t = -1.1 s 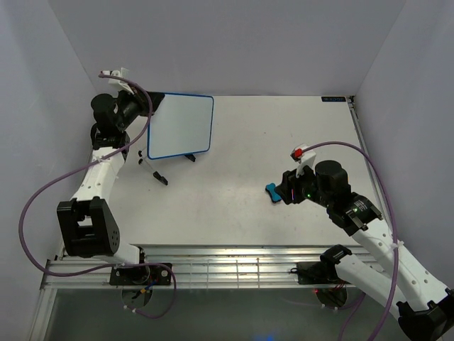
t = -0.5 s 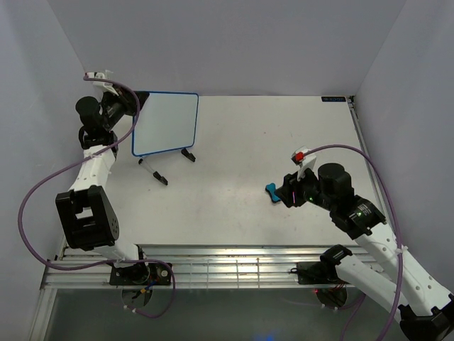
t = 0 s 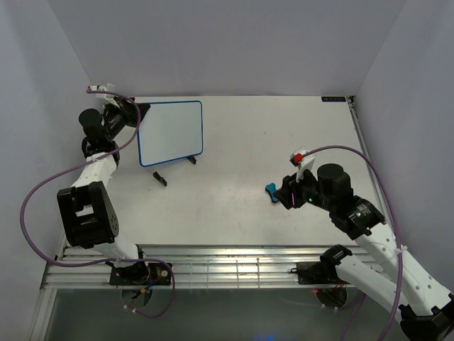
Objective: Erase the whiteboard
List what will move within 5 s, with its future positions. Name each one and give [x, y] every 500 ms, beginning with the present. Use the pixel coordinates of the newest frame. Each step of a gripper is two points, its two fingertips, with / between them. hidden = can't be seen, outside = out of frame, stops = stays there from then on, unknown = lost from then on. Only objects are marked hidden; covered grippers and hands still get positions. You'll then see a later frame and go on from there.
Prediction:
blue-framed whiteboard: [170, 131] [169, 133] [172, 136] [173, 139] [166, 142] [162, 143] [160, 144] [159, 145] [155, 144] [151, 143] [151, 145]
robot's left gripper: [149, 104]/[149, 104] [142, 111]/[143, 111] [146, 122]/[146, 122] [142, 135]/[143, 136] [131, 141]/[132, 142] [129, 142]/[130, 143] [127, 143]/[129, 144] [126, 145]/[128, 146] [126, 144]/[128, 145] [122, 143]/[123, 144] [122, 149]/[123, 149]

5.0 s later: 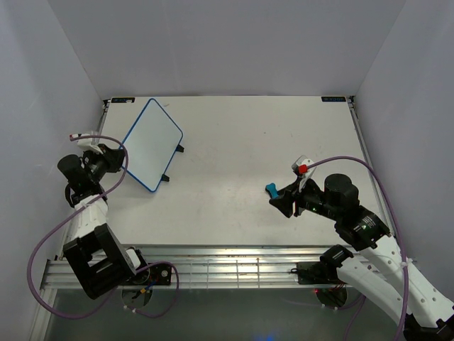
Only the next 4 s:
robot's left gripper: [122, 149]/[123, 149] [121, 151]/[123, 151] [118, 155]/[122, 154] [117, 156]/[122, 156] [115, 159]/[123, 158] [109, 156]/[129, 155] [84, 147]/[106, 139] [117, 147]/[143, 145] [103, 180]/[130, 174]
robot's right gripper: [269, 200]/[276, 192] [269, 200]/[276, 192] [268, 200]/[277, 190] [268, 200]/[277, 190] [269, 200]/[278, 190] [269, 200]/[277, 190] [267, 199]/[279, 188] [282, 186]/[304, 177] [316, 185]/[343, 181]

